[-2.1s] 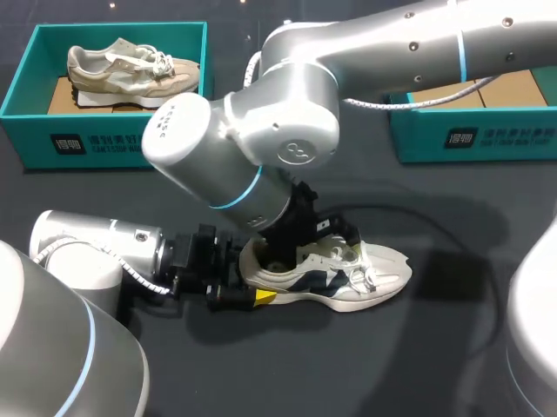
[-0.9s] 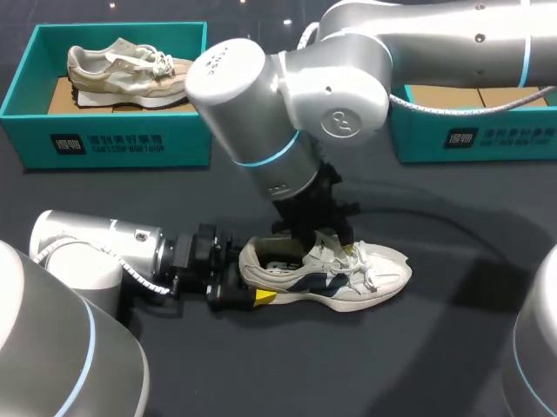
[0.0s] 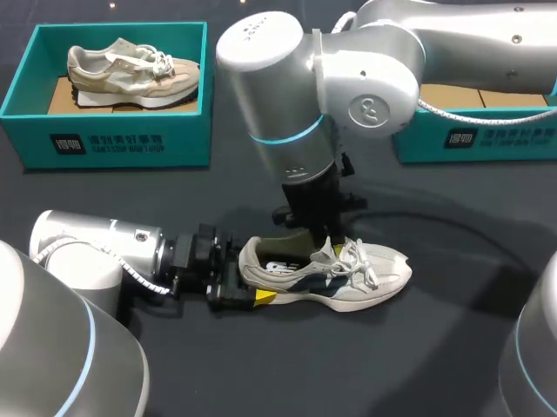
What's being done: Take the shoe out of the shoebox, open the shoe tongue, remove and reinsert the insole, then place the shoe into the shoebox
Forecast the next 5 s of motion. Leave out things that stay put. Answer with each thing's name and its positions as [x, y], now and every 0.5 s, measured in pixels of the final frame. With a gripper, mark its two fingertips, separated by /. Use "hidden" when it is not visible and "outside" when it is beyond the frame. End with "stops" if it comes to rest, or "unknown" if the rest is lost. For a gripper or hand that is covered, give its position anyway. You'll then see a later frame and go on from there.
robot's right gripper: [333, 255]/[334, 255] [351, 252]/[353, 251] [374, 252]/[376, 252] [379, 254]/[381, 254] [387, 262]/[389, 263] [380, 260]/[398, 259] [386, 260]/[416, 258] [396, 251]/[427, 247] [384, 230]/[415, 220] [359, 204]/[381, 189] [333, 210]/[344, 190]

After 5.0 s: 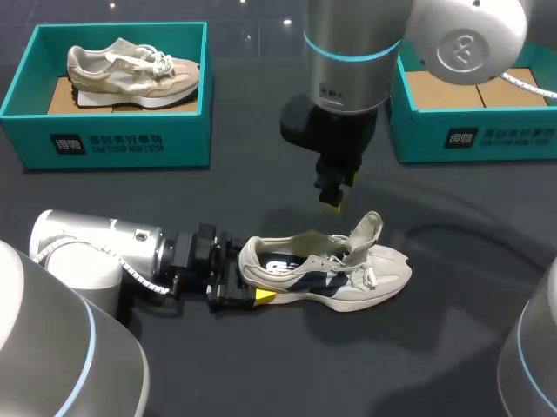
robot's right gripper: [333, 210]/[344, 190] [306, 214]/[306, 198] [307, 205]/[307, 205] [298, 226]/[298, 226] [275, 237]/[275, 237] [287, 251]/[287, 251] [297, 256]/[297, 256] [312, 264]/[312, 264] [319, 274]/[317, 261] [315, 279]/[314, 266] [311, 287]/[311, 277]

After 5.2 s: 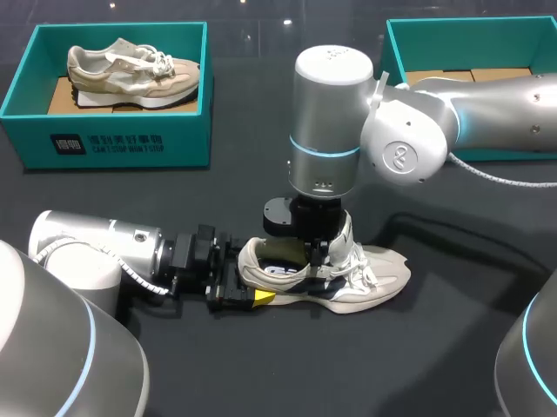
black insole with white logo: [320, 277] [320, 276] [322, 273] [324, 269] [312, 260] [301, 255] [297, 254] stops
robot's right gripper: [310, 289]/[310, 278] [312, 283]/[312, 281] [317, 280]/[316, 278] [327, 268]/[326, 267] [311, 253]/[310, 251] [291, 246]/[289, 243] [292, 246]/[282, 227] [296, 245]/[278, 214] [290, 247]/[283, 229] [286, 247]/[281, 236] [277, 253]/[273, 244]

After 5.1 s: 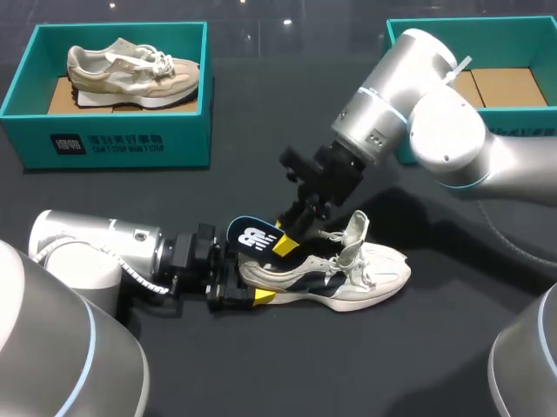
black insole with white logo: [297, 254] [293, 250] [284, 236] [278, 212] [276, 178] [287, 149] [315, 147] [343, 157] [359, 165] [365, 172] [368, 177]
robot's right gripper: [277, 255]/[273, 246] [275, 255]/[274, 254] [261, 233]/[260, 232] [248, 213]/[247, 211] [256, 193]/[254, 192] [282, 141]/[280, 139] [298, 130]/[297, 128] [322, 132]/[321, 131] [349, 142]/[348, 141] [350, 148]/[349, 147] [354, 152]/[353, 150]

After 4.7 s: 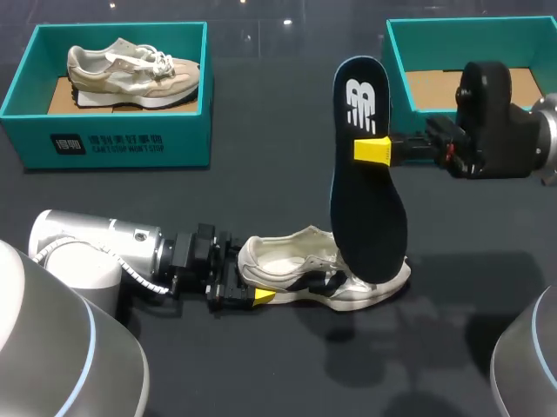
robot's left gripper: [276, 257]/[274, 294] [272, 258]/[270, 297] [252, 256]/[248, 296] [246, 253]/[241, 293] [246, 246]/[245, 286] [250, 236]/[250, 276] [262, 238]/[266, 280] [270, 224]/[275, 265] [285, 217]/[289, 256] [296, 238]/[299, 266] [302, 250]/[303, 260]

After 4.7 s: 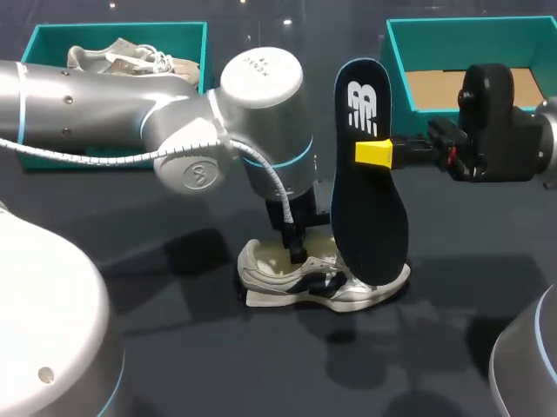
white sneaker with dark side logo: [322, 271] [322, 271] [316, 265] [303, 262] [284, 263] [281, 261] [280, 265] [279, 270] [285, 270] [290, 272] [291, 273]
robot's left gripper: [299, 242]/[301, 264] [302, 256]/[302, 257] [301, 245]/[300, 246] [292, 235]/[291, 236] [282, 233]/[281, 234] [290, 236]/[289, 236] [293, 237]/[292, 238] [296, 248]/[294, 248] [301, 251]/[299, 251] [314, 254]/[304, 254] [341, 222]/[297, 230]

